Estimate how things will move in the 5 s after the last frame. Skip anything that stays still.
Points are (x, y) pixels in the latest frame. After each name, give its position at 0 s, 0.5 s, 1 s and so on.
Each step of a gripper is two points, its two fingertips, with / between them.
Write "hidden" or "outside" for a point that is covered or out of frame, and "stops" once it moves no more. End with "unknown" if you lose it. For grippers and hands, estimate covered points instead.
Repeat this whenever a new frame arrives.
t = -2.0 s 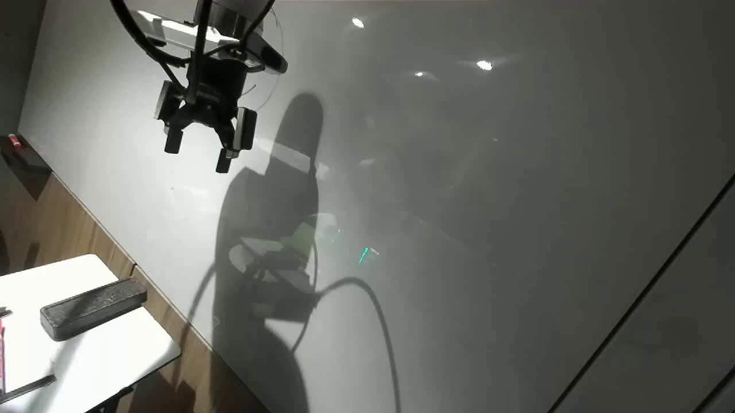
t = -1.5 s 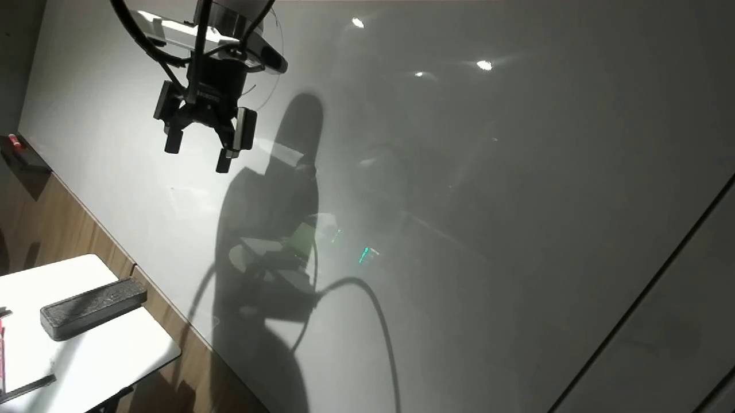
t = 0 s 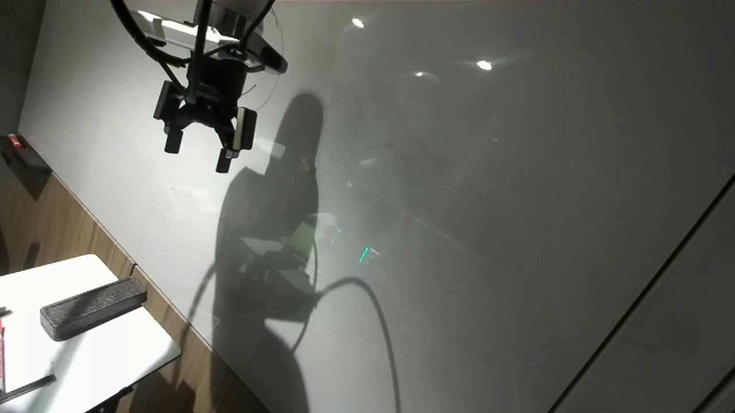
black whiteboard eraser: (94, 309) (94, 309) (94, 309) (94, 309) (94, 309) (94, 309) (94, 309) (94, 310) (95, 312) (97, 300) (128, 219)
gripper: (221, 172)/(175, 155) (221, 172)/(175, 155) (197, 180)/(151, 164) (142, 215)/(100, 197) (124, 259)/(88, 237) (104, 296)/(71, 271) (118, 300)/(83, 277) (118, 315)/(82, 292) (102, 323)/(79, 307) (102, 311)/(80, 298) (131, 227)/(110, 217)

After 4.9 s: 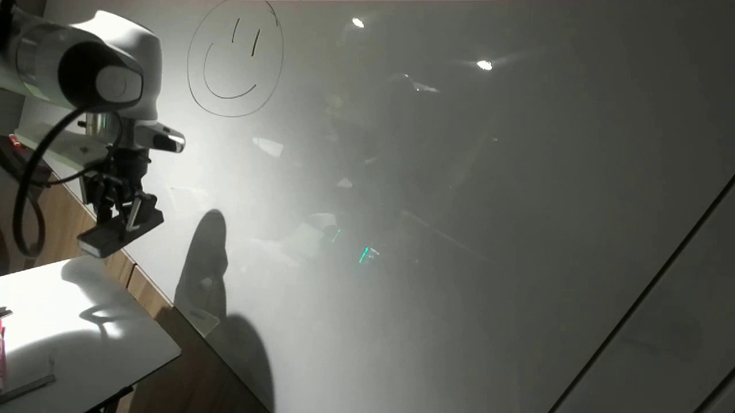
black whiteboard eraser: (121, 231) (174, 143) (200, 132) (217, 125) (220, 115) (237, 95) (253, 75) (274, 53) (279, 46) (270, 71) (254, 102)
gripper: (127, 240)/(106, 230) (180, 150)/(159, 142) (222, 137)/(203, 131) (223, 134)/(204, 129) (227, 124)/(208, 118) (243, 109)/(225, 104) (258, 91)/(241, 88) (280, 70)/(262, 68) (286, 65)/(267, 63) (281, 81)/(262, 80) (260, 130)/(241, 128)

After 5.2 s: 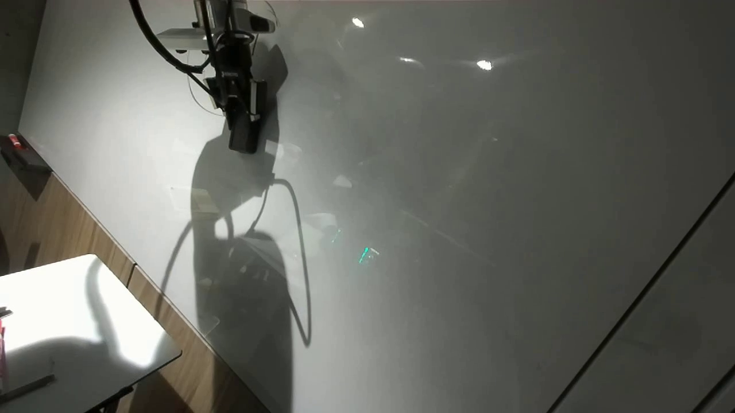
black whiteboard eraser: (247, 116) (215, 97) (187, 72) (180, 62) (187, 63) (205, 82) (228, 97) (247, 94) (261, 72) (261, 36) (228, 12)
gripper: (254, 133)/(236, 130) (224, 113)/(207, 110) (193, 88)/(175, 85) (186, 77)/(168, 74) (195, 79)/(178, 76) (214, 100)/(197, 98) (239, 116)/(222, 115) (255, 115)/(238, 116) (271, 94)/(253, 96) (277, 51)/(258, 55) (230, 18)/(212, 20)

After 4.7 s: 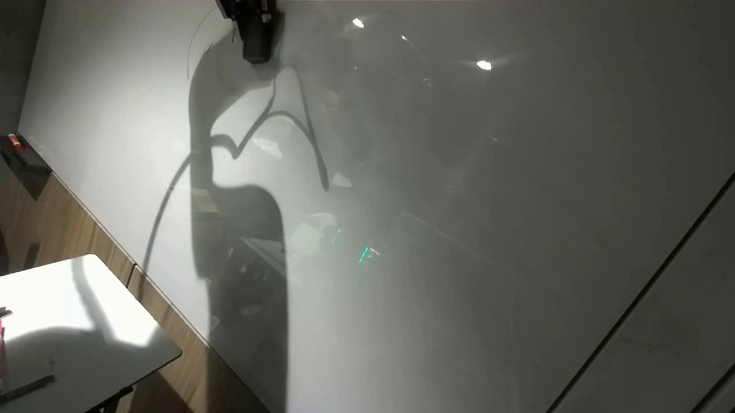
black whiteboard eraser: (258, 21) (212, 8) (207, 8) (200, 25) (189, 51) (180, 66) (179, 64) (187, 51) (202, 31) (217, 12) (223, 5)
gripper: (268, 37)/(249, 41) (220, 18)/(202, 19) (219, 19)/(201, 21) (210, 41)/(192, 42) (201, 67)/(183, 68) (189, 84)/(171, 84) (190, 82)/(172, 82) (197, 64)/(180, 65) (212, 41)/(195, 43) (228, 19)/(211, 22) (239, 8)/(221, 11)

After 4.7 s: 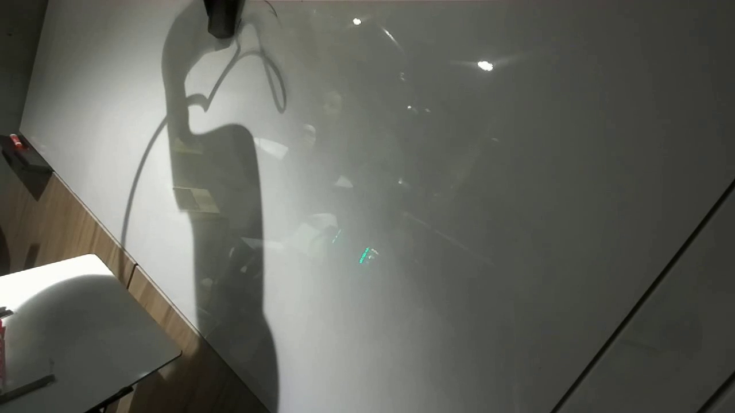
black whiteboard eraser: (222, 6) (224, 4) (227, 3) (229, 3) (243, 9) (271, 29) (247, 32) (194, 20) (200, 33) (231, 37) (226, 19)
gripper: (233, 14)/(216, 17) (240, 7)/(223, 10) (240, 7)/(222, 10) (239, 7)/(222, 10) (252, 18)/(233, 21) (285, 47)/(265, 50) (265, 56)/(244, 56) (190, 18)/(166, 17) (214, 53)/(192, 54) (244, 55)/(224, 56) (238, 36)/(218, 38)

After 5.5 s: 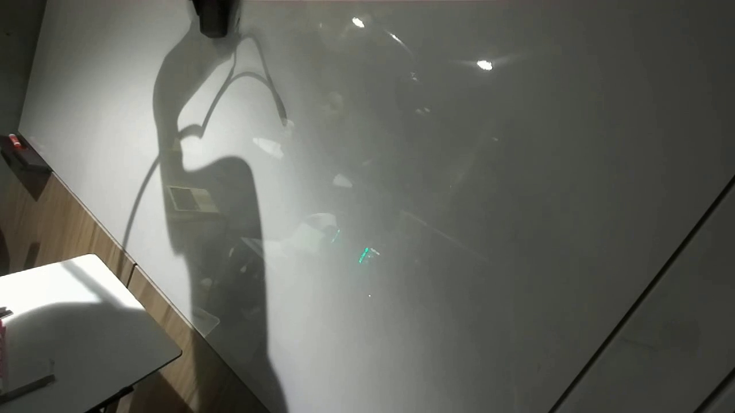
black whiteboard eraser: (212, 5) (207, 6) (223, 6) (238, 3) (241, 2) (232, 1) (210, 7) (194, 15) (186, 22) (185, 26) (182, 55)
gripper: (224, 14)/(205, 16) (213, 19)/(193, 21) (238, 13)/(219, 17) (250, 5)/(231, 10) (255, 1)/(236, 6) outside (221, 15)/(203, 19) (203, 27)/(185, 30) (198, 33)/(180, 36) (197, 37)/(179, 40) (193, 65)/(176, 68)

